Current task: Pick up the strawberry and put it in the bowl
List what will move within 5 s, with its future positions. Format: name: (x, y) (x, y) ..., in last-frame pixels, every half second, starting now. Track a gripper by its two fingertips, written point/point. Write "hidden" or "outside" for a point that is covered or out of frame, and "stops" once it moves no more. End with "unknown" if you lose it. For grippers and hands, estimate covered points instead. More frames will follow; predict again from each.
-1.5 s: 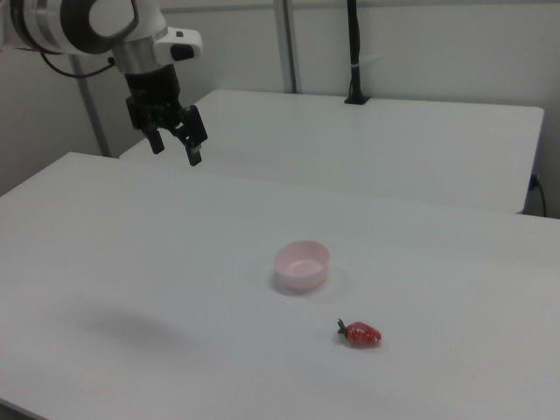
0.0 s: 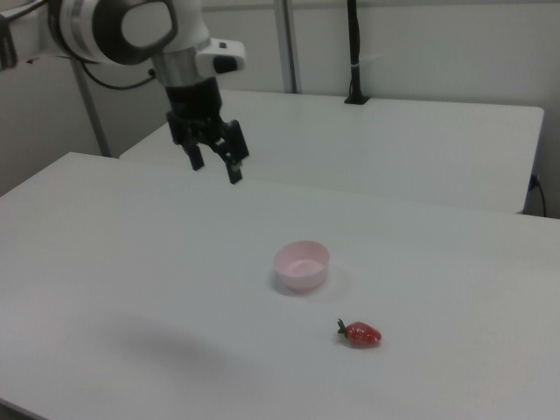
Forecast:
red strawberry: (361, 333) (361, 333) (361, 333) (361, 333) (360, 336) (354, 327) (340, 304) (321, 276) (303, 248) (303, 261) (305, 269)
gripper: (235, 180)/(201, 169) (302, 274)/(272, 252) (351, 336)/(343, 299) (364, 361)/(370, 322) (368, 362)/(374, 331) (360, 340)/(361, 324) (364, 312)/(364, 297) (329, 251)/(329, 237) (306, 251)/(305, 238) (306, 264)/(305, 244) (307, 251)/(306, 219)

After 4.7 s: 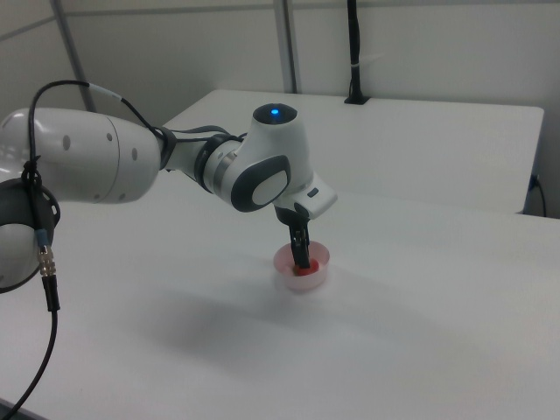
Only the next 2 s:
gripper: (306, 267)/(305, 240) (298, 237)/(297, 206) (245, 177)/(241, 149) (218, 154)/(205, 130) (211, 160)/(181, 149)

